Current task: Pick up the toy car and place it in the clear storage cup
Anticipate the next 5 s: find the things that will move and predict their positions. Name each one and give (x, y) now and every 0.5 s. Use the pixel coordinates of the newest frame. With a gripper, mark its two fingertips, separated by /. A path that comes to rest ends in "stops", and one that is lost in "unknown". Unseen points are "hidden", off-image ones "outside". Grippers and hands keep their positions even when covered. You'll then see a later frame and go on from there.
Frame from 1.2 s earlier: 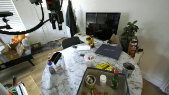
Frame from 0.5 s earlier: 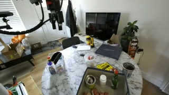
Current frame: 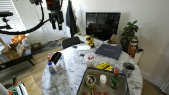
gripper: (61, 30)/(55, 30) (65, 28)/(62, 27) (74, 33)/(72, 33) (76, 36)/(74, 36) (76, 36)/(74, 36) (81, 40)/(80, 38) (80, 49)/(80, 46) (81, 49)/(81, 46) (80, 53)/(81, 50) (82, 57)/(83, 53) (82, 57)/(83, 55)

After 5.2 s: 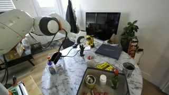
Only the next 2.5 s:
small dark toy car: (82, 55) (81, 52) (80, 49) (80, 48) (84, 53) (87, 53)
gripper: (82, 56)/(83, 55) (87, 53)/(87, 52) (87, 48)/(88, 47) (78, 49)/(79, 49) (84, 54)/(85, 54) (88, 54)/(88, 53)

